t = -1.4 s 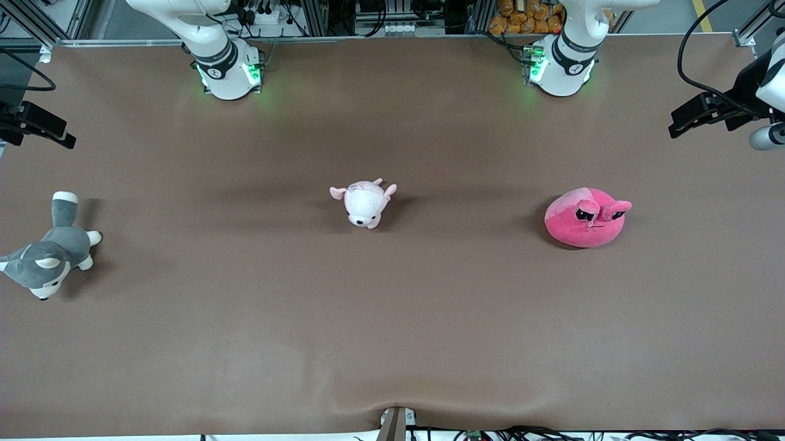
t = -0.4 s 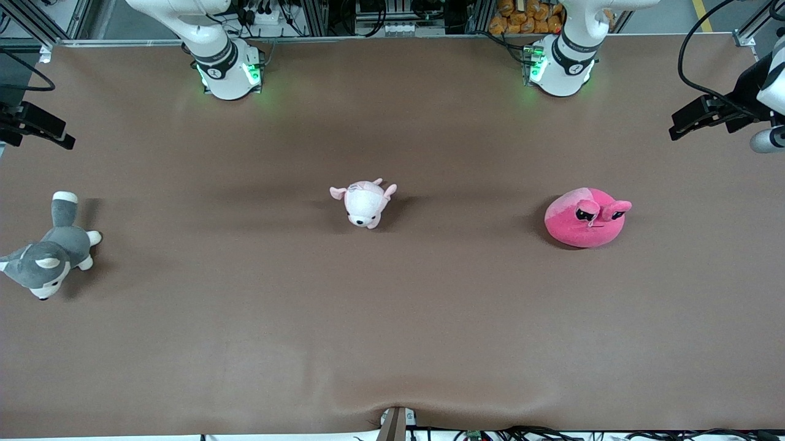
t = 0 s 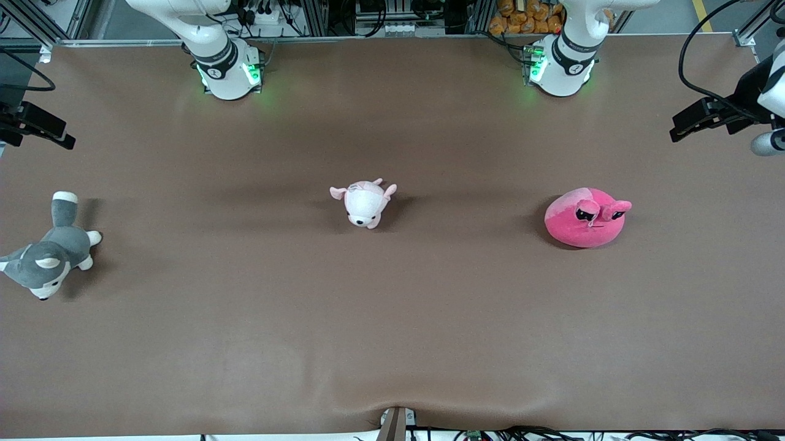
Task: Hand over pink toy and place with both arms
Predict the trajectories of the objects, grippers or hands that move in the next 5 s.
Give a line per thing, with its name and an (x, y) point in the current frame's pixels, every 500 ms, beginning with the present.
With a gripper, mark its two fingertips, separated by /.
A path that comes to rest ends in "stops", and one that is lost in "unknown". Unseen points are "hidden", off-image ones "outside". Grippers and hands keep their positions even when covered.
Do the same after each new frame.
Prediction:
robot's left gripper: (676, 140)/(729, 131) (690, 142)/(742, 131) (690, 144)/(740, 130) (696, 147)/(744, 130) (700, 153)/(746, 134) (697, 160)/(739, 137) (697, 171)/(736, 146) (690, 184)/(721, 155) (678, 192)/(700, 159) (667, 196)/(682, 160) (659, 201)/(669, 162)

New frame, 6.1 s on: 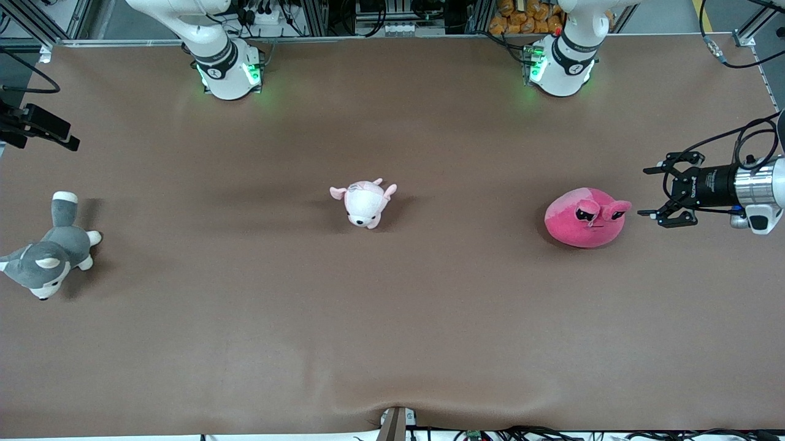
bright pink plush toy: (586, 218) (586, 218) (586, 218) (578, 214) (565, 207) (552, 200) (505, 188) (462, 183) (431, 198) (418, 205) (418, 207)
robot's left gripper: (640, 210)/(646, 171) (635, 214)/(639, 177) (624, 215)/(627, 186) (615, 210)/(616, 197) (609, 205)/(610, 201) (574, 173)/(575, 169) (517, 164)/(518, 160) (470, 160)/(471, 155) (440, 174)/(440, 170) (425, 182)/(425, 177) (425, 182)/(425, 178)
robot's right gripper: (27, 144)/(76, 146) (28, 145)/(77, 147) (28, 145)/(77, 147) (28, 145)/(77, 147) (28, 145)/(77, 147) (29, 145)/(78, 148) (54, 163)/(98, 163) (119, 192)/(160, 186) (187, 197)/(218, 195) (265, 203)/(292, 217) (332, 182)/(355, 206)

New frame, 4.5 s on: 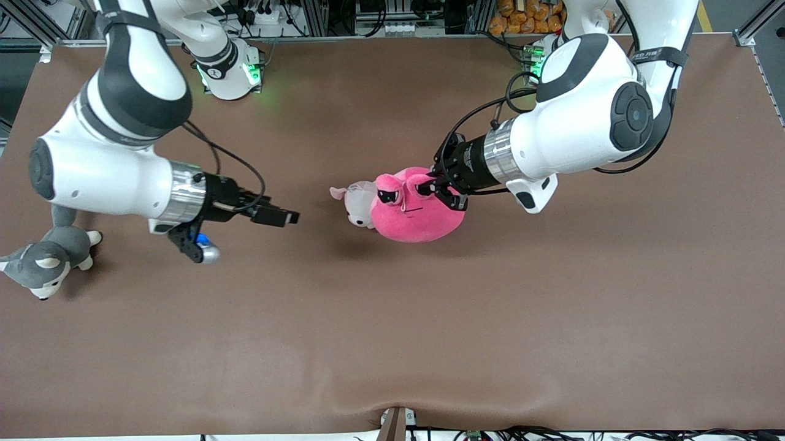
bright pink plush toy: (417, 206) (418, 207) (426, 206) (422, 207) (418, 209) (405, 216) (342, 237) (242, 236) (208, 229) stops
robot's left gripper: (425, 182)/(425, 177) (425, 182)/(425, 178) (425, 182)/(425, 178) (419, 183)/(419, 179) (416, 182)/(416, 178) (415, 183)/(415, 179) (430, 200)/(429, 164) (467, 202)/(472, 156) (487, 202)/(506, 163) (533, 199)/(561, 165) (609, 196)/(640, 167)
robot's right gripper: (270, 202)/(297, 217) (336, 182)/(360, 206) (371, 171)/(395, 196) (378, 172)/(402, 197) (390, 186)/(400, 196) (382, 200)/(385, 204) (323, 225)/(326, 229) (208, 223)/(211, 226) (179, 206)/(181, 209) (181, 213)/(183, 216) (176, 216)/(179, 222)

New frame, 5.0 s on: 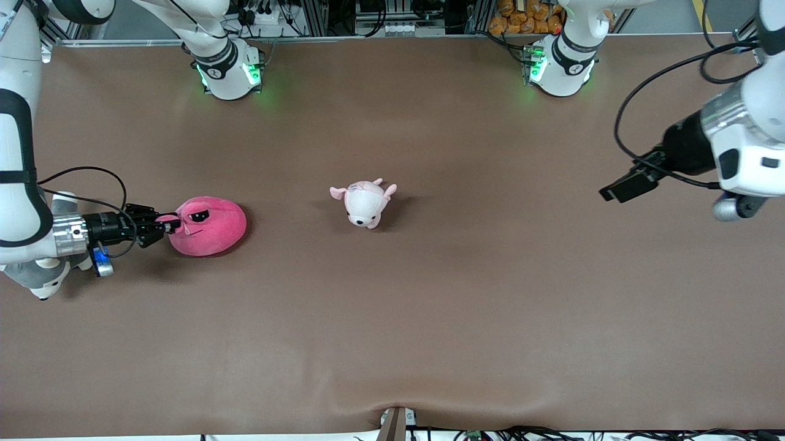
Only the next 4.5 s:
robot's left gripper: (606, 196)/(636, 166) (654, 178)/(698, 164) (681, 155)/(729, 148) (670, 154)/(719, 147) (662, 151)/(711, 145) (656, 150)/(705, 145) (659, 150)/(709, 145) (663, 149)/(713, 143) (666, 150)/(716, 143) (674, 150)/(726, 141)
robot's right gripper: (177, 216)/(179, 221) (142, 219)/(162, 234) (113, 201)/(151, 205) (56, 166)/(106, 163) (44, 149)/(92, 152) (50, 147)/(97, 151) stops

